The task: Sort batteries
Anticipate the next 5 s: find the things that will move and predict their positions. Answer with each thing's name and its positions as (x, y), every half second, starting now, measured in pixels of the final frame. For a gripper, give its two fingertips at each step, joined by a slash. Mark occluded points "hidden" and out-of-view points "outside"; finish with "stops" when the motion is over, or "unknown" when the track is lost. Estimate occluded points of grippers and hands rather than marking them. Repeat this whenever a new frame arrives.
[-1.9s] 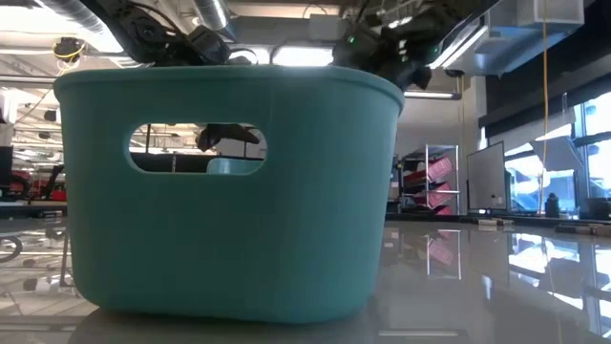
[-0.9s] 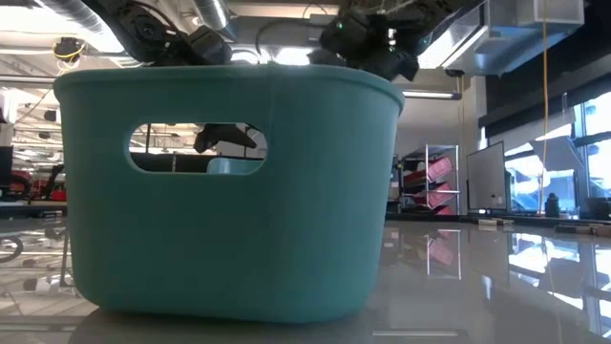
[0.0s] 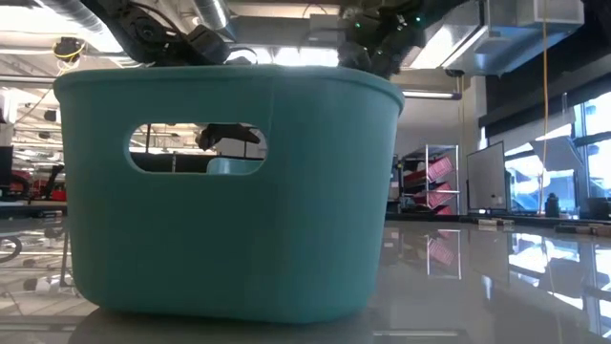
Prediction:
robot's left gripper: (259, 142)/(266, 128) (258, 134)/(262, 119) (256, 137)/(261, 123) (256, 139)/(263, 125) (256, 140)/(264, 127) (255, 142)/(263, 129) (255, 142)/(263, 129) (255, 142)/(263, 130) (257, 139)/(263, 127) (256, 133)/(260, 119) (251, 136)/(254, 121)
robot's right gripper: (339, 114)/(346, 124) (411, 163)/(425, 164) (449, 190)/(463, 188) (459, 213)/(471, 210) (461, 225)/(471, 223) (466, 225)/(467, 225) (452, 200)/(454, 200) (381, 143)/(383, 145) (325, 134)/(326, 138) (308, 160)/(310, 163) (310, 168)/(312, 171)

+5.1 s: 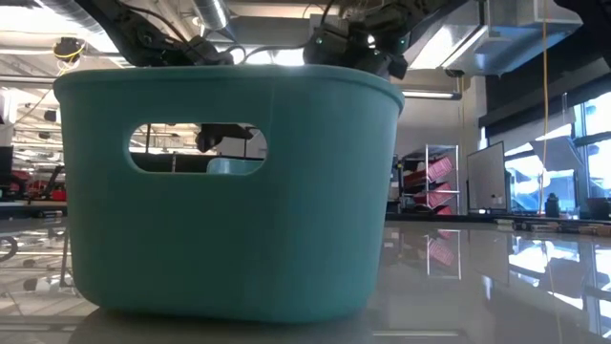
mint green plastic bin: (227, 193) (227, 193) (227, 193) (227, 193) (227, 193) (227, 193) (227, 193) (227, 193) (227, 193) (227, 193) (242, 195)
robot's left gripper: (251, 138)/(254, 123) (250, 139)/(255, 123) (237, 159)/(245, 148) (256, 160)/(264, 151) (260, 166)/(269, 157) (256, 170)/(266, 163) (260, 169)/(269, 162) (297, 179)/(301, 174) (289, 195)/(287, 196) (273, 195)/(271, 197) (271, 209)/(272, 209)
robot's right gripper: (310, 167)/(312, 170) (312, 165)/(317, 173) (311, 137)/(316, 147) (327, 123)/(331, 132) (320, 161)/(325, 166) (326, 183)/(331, 185) (334, 185)/(339, 188) (371, 156)/(377, 160) (376, 161)/(381, 165) (379, 173)/(384, 177) (378, 172)/(383, 176)

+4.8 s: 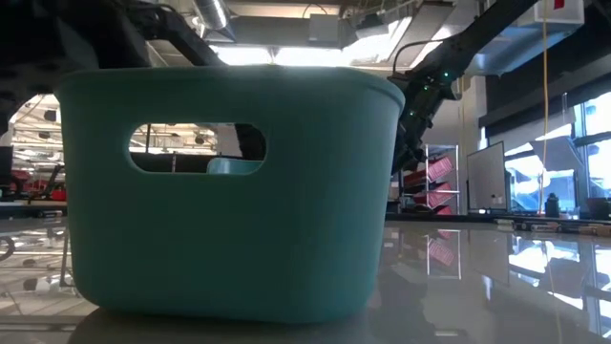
mint green plastic bin: (227, 193) (264, 197) (300, 201) (307, 202) stops
small cylindrical battery: hidden hidden hidden hidden hidden hidden hidden hidden (238, 107) (243, 140) hidden
robot's left gripper: (270, 206)/(270, 207) (281, 209)/(280, 209) (284, 218)/(284, 219) (284, 218)/(284, 219) (275, 225)/(276, 225) (273, 215)/(273, 215) (275, 164)/(276, 163) (256, 111)/(256, 109) (227, 109)/(226, 105) (261, 145)/(260, 141) (269, 162)/(261, 137)
robot's right gripper: (378, 172)/(384, 176) (378, 172)/(383, 176) (380, 173)/(385, 177) (379, 172)/(384, 177) (379, 171)/(384, 176) (380, 171)/(384, 176) (380, 170)/(384, 176) (377, 159)/(379, 167) (388, 151)/(391, 158) (391, 113)/(393, 121) (387, 111)/(390, 120)

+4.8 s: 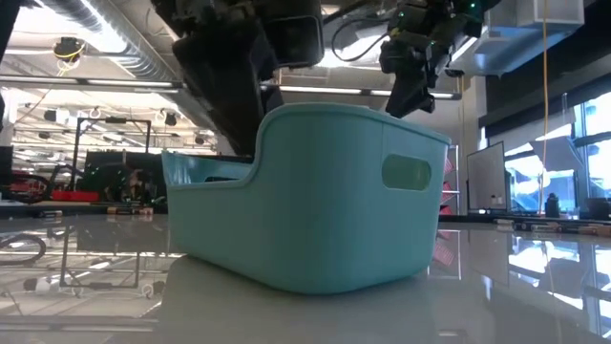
mint green plastic bin: (307, 202) (307, 202) (307, 202) (304, 201) (183, 189) (156, 193) (185, 186) (215, 179) (206, 195) (205, 198) (204, 201)
robot's left gripper: (264, 157)/(257, 142) (262, 140)/(260, 120) (236, 169)/(243, 157) (237, 207)/(242, 201) (222, 200)/(222, 200) (209, 191)/(209, 191) (225, 185)/(225, 185) (238, 183)/(238, 183) (238, 196)/(238, 196) (237, 199)/(237, 199) (234, 204)/(234, 204)
robot's right gripper: (388, 112)/(391, 120) (388, 113)/(390, 121) (388, 113)/(390, 121) (398, 117)/(400, 125) (397, 117)/(399, 125) (394, 116)/(396, 124) (399, 122)/(400, 127) (389, 117)/(391, 123) (383, 113)/(386, 120) stops

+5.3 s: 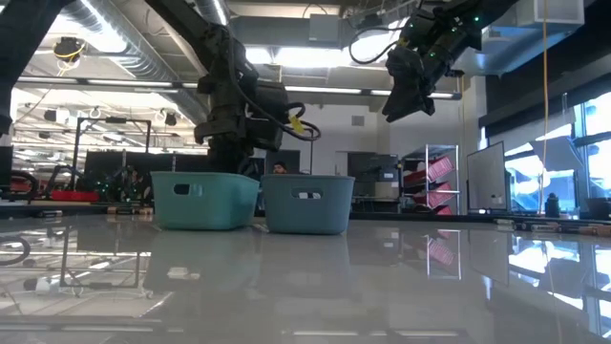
yellow plastic bin: hidden hidden hidden hidden hidden hidden hidden (20, 158) (64, 180) (101, 197) (104, 197)
robot's left gripper: (235, 205)/(233, 204) (232, 197)/(227, 191) (177, 151)/(171, 136) (56, 126)/(26, 101) outside outside outside (59, 169)/(59, 169) (147, 172)/(147, 172) (168, 200)/(168, 200) (167, 201)/(167, 201)

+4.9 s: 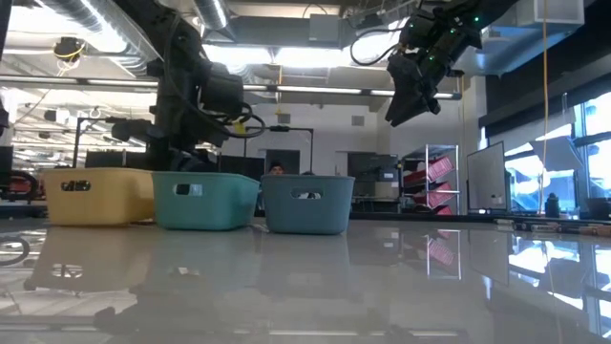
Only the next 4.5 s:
robot's left gripper: (167, 201)/(167, 201) (170, 201)/(165, 200) (168, 186)/(156, 183) (156, 156)/(159, 152) (198, 145)/(211, 139) (201, 143)/(211, 138) (218, 128)/(227, 120) (217, 127)/(226, 119) (219, 125)/(228, 117) (220, 123)/(229, 115)
robot's right gripper: (386, 120)/(391, 125) (388, 120)/(393, 126) (389, 121)/(393, 126) (377, 114)/(381, 119) (351, 152)/(353, 157) (426, 190)/(430, 190) (467, 208)/(476, 206) (480, 211)/(490, 210) (468, 203)/(478, 201) (339, 173)/(343, 178)

